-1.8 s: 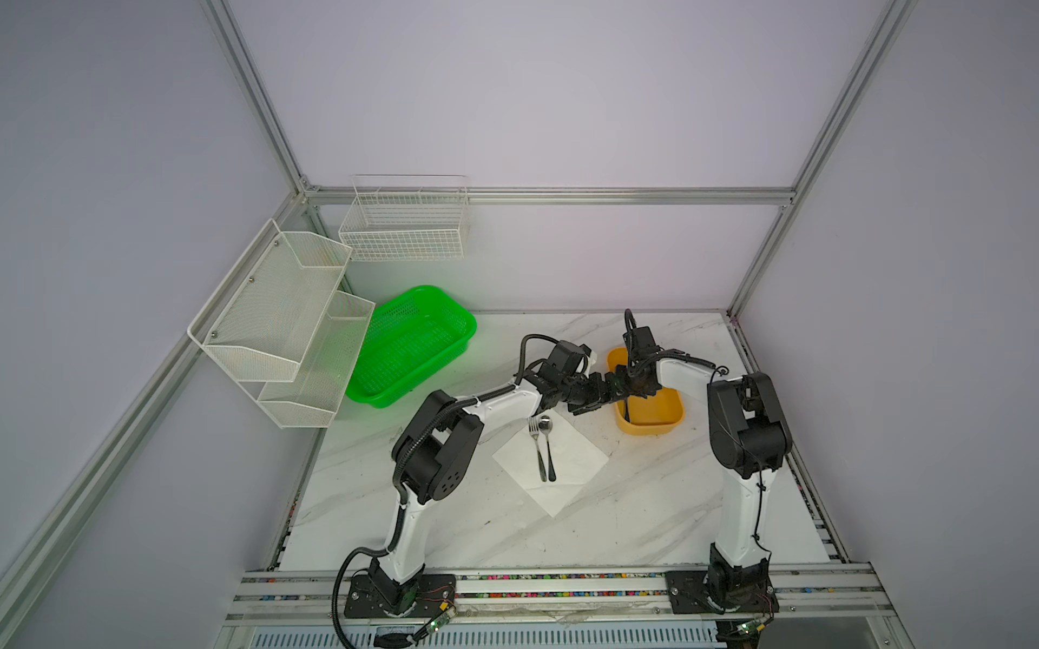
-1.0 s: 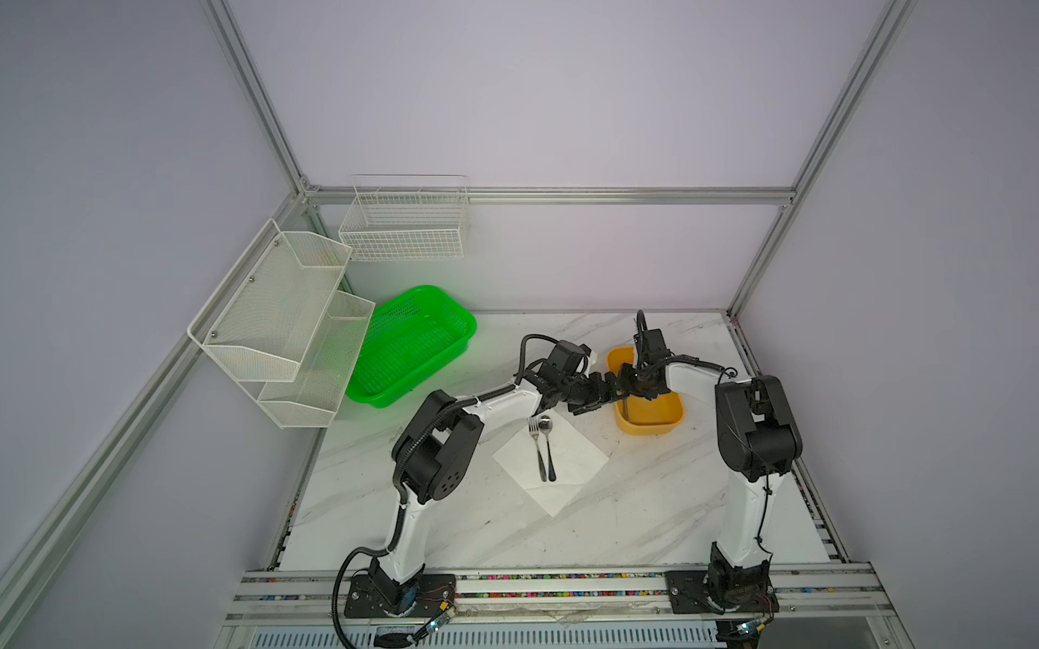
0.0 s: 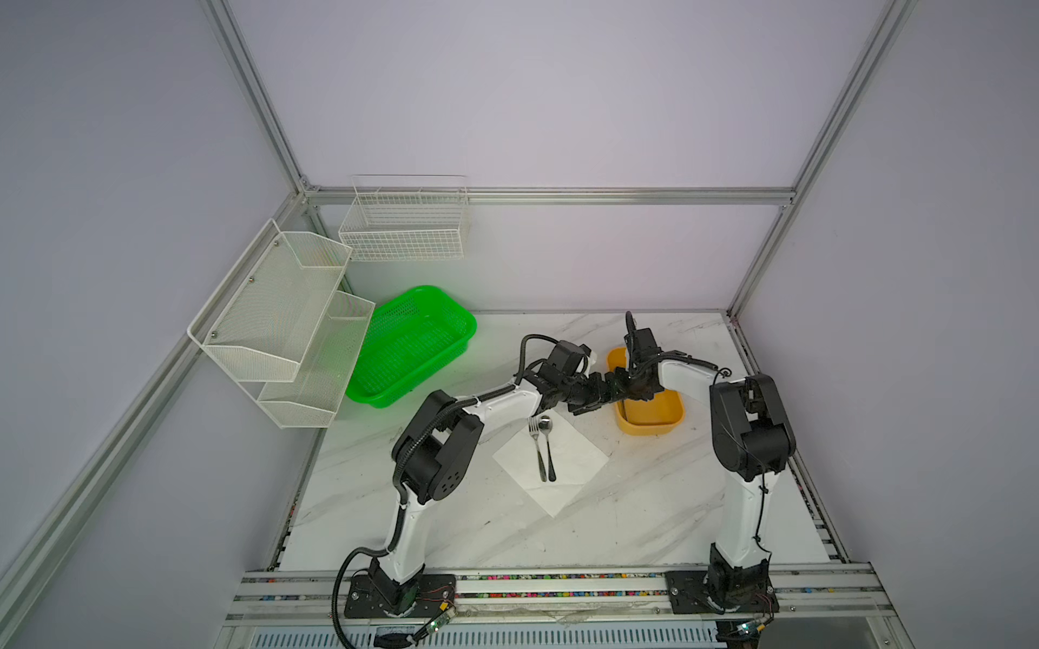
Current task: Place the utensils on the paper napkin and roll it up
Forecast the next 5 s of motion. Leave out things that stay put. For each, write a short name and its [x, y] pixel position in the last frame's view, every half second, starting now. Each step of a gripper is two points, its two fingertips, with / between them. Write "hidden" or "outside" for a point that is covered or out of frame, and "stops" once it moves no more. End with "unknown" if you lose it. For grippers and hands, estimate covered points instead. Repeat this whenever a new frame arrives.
metal table knife: [622, 393] [622, 393] [622, 393] [622, 394] [585, 421] [565, 443] stops
robot's left gripper: [603, 404]/[629, 393] [603, 404]/[629, 393] [598, 395]/[625, 385] [583, 401]/[611, 392] [550, 414]/[578, 403] [531, 422]/[560, 410] [527, 422]/[556, 408] [528, 422]/[557, 407] [528, 420]/[556, 406] [528, 421]/[557, 406] [510, 423]/[538, 407]
robot's right gripper: [617, 393]/[621, 394] [619, 395]/[620, 395] [635, 384]/[637, 385] [616, 382]/[617, 382] [578, 409]/[579, 409] [560, 429]/[561, 429] [556, 430]/[557, 430] stops

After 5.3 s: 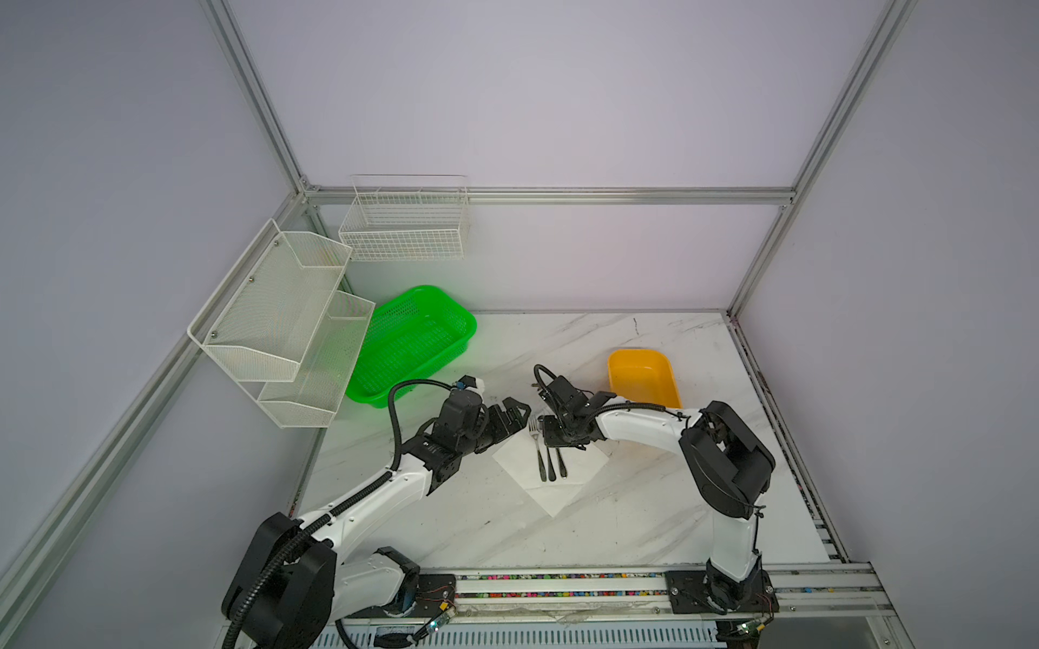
robot's left gripper: [501, 427]/[529, 409] [494, 428]/[522, 410] [492, 430]/[520, 412] [492, 430]/[520, 412] [492, 430]/[519, 411] [491, 436]/[519, 418] [495, 441]/[521, 426] [503, 466]/[529, 454] [514, 483]/[539, 475] [521, 488]/[540, 483] [530, 495]/[548, 486]
robot's right gripper: [550, 436]/[557, 436] [552, 439]/[558, 439] [553, 439]/[558, 439] [553, 439]/[557, 439] [554, 439]/[558, 439] [555, 441]/[564, 441] [567, 418]/[578, 420] [584, 459]/[590, 465] [557, 495]/[566, 502] [557, 506]/[566, 514] [557, 506]/[566, 515]

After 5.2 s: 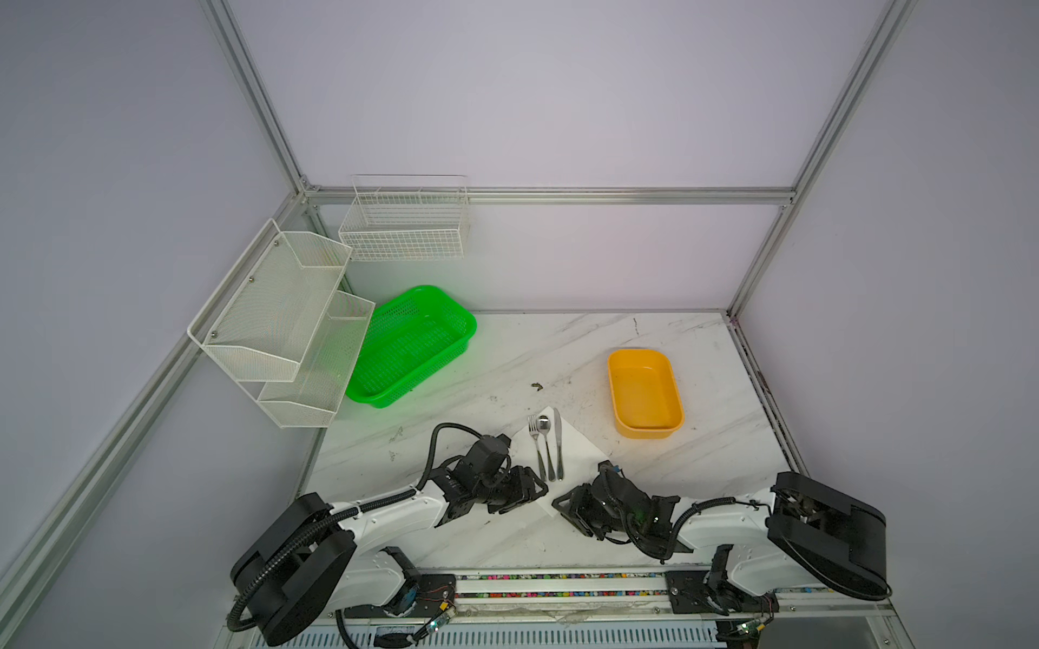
robot's left gripper: [529, 498]/[547, 489] [525, 500]/[546, 490] [539, 486]/[557, 471] [525, 489]/[548, 470] [536, 487]/[557, 467] [537, 484]/[558, 465] [534, 484]/[555, 464] [528, 478]/[541, 469] [544, 468]/[551, 465] [537, 479]/[544, 475] [536, 480]/[544, 476]
robot's right gripper: [554, 504]/[562, 513] [550, 493]/[558, 502] [551, 486]/[559, 495] [552, 482]/[560, 491] [552, 479]/[559, 489] [554, 477]/[561, 486] [544, 479]/[547, 482] [551, 468]/[554, 471] [553, 467]/[556, 470] [563, 470]/[566, 472] [574, 476]/[577, 478]

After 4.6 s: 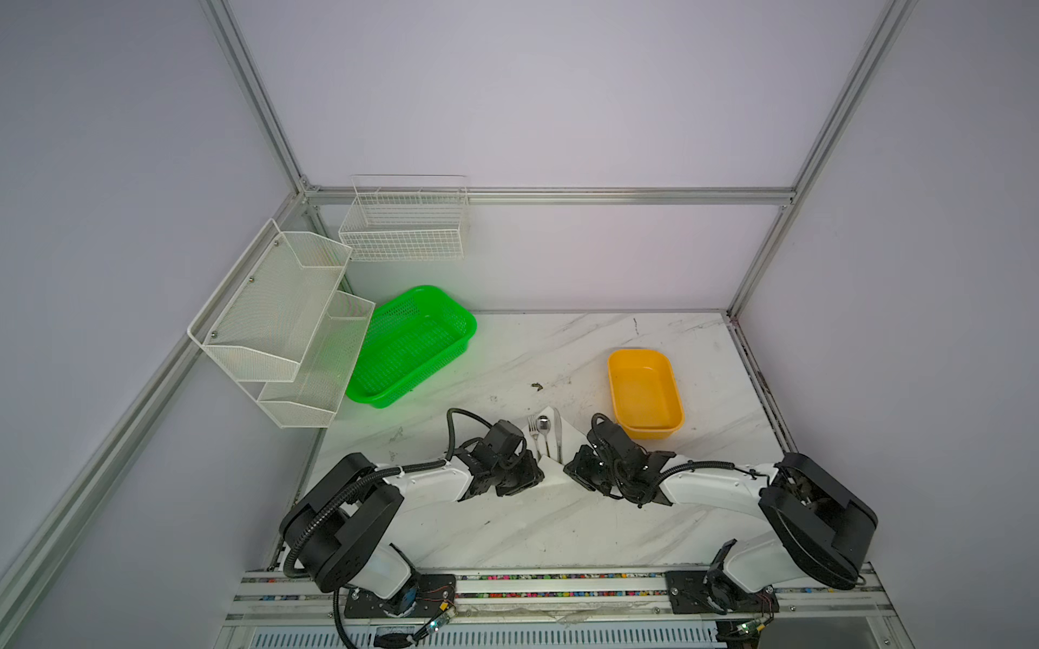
robot's left gripper: [536, 479]/[543, 476] [536, 480]/[544, 476] [536, 480]/[545, 476] [535, 480]/[544, 476] [533, 477]/[542, 473] [529, 485]/[534, 483] [515, 490]/[521, 488] [543, 465]/[548, 463] [558, 473]/[562, 472] stops
robot's right gripper: [565, 468]/[568, 471] [576, 477]/[578, 479] [576, 474]/[580, 476] [572, 475]/[575, 476] [572, 475]/[575, 476] [572, 475]/[575, 476] [572, 475]/[575, 476] [572, 475]/[575, 476] [572, 475]/[575, 476] [583, 463]/[594, 470] [600, 458]/[613, 468]

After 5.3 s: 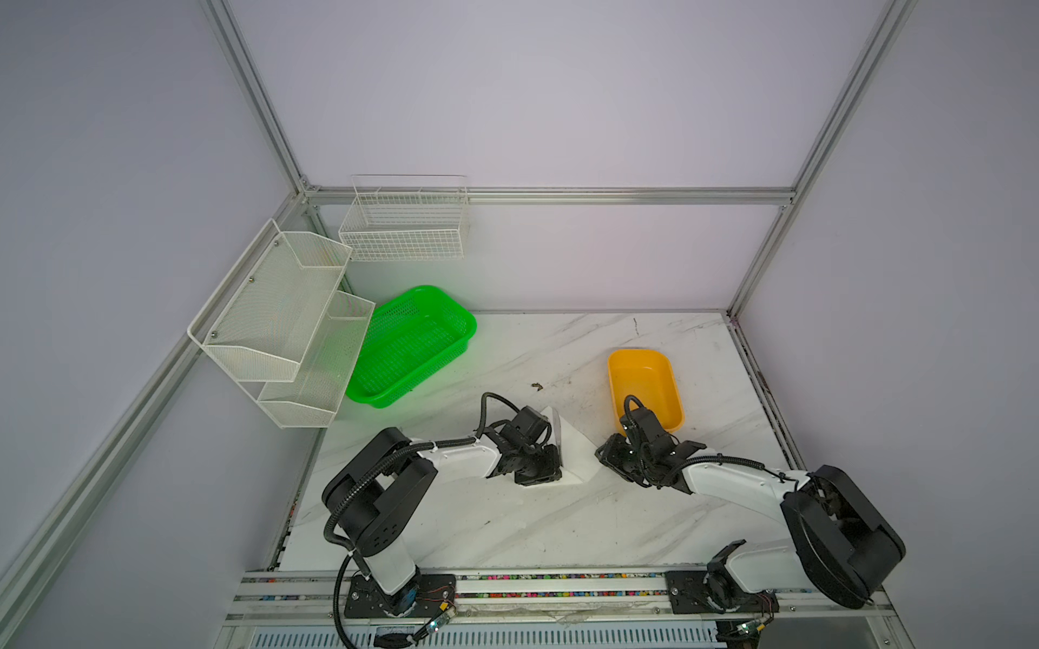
robot's left gripper: [557, 476]/[561, 475] [557, 476]/[560, 475] [556, 476]/[560, 475] [556, 476]/[560, 475] [561, 473]/[563, 473] [567, 477]/[568, 477] [563, 476]/[564, 476] [562, 469]/[563, 469] [539, 454]/[544, 452] [537, 443]/[554, 432] [535, 449]/[554, 434]
robot's right gripper: [597, 452]/[610, 461] [589, 453]/[601, 461] [577, 458]/[587, 468] [575, 462]/[584, 472] [577, 458]/[581, 461] [576, 456]/[578, 457] [573, 453]/[574, 454] [562, 450]/[563, 451] [554, 452]/[556, 453] [542, 458]/[551, 461] [538, 460]/[551, 464]

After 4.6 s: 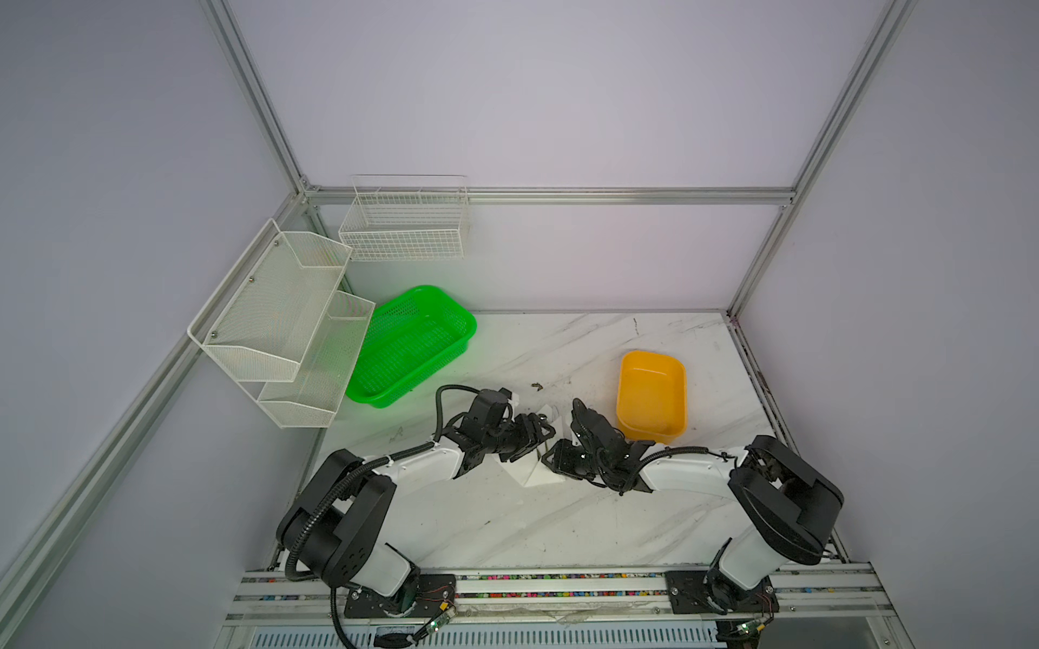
robot's left gripper: [537, 444]/[554, 431] [534, 449]/[554, 434] [535, 450]/[543, 445] [538, 448]/[538, 448] [537, 452]/[538, 452] [535, 456]/[536, 456] stops
robot's right gripper: [542, 460]/[551, 463] [538, 460]/[550, 464] [539, 462]/[551, 465] [561, 440]/[572, 446] [568, 453]/[577, 458] [562, 456]/[567, 459] [558, 464]/[561, 465] [556, 468]/[557, 469] [554, 476]/[555, 477] stops

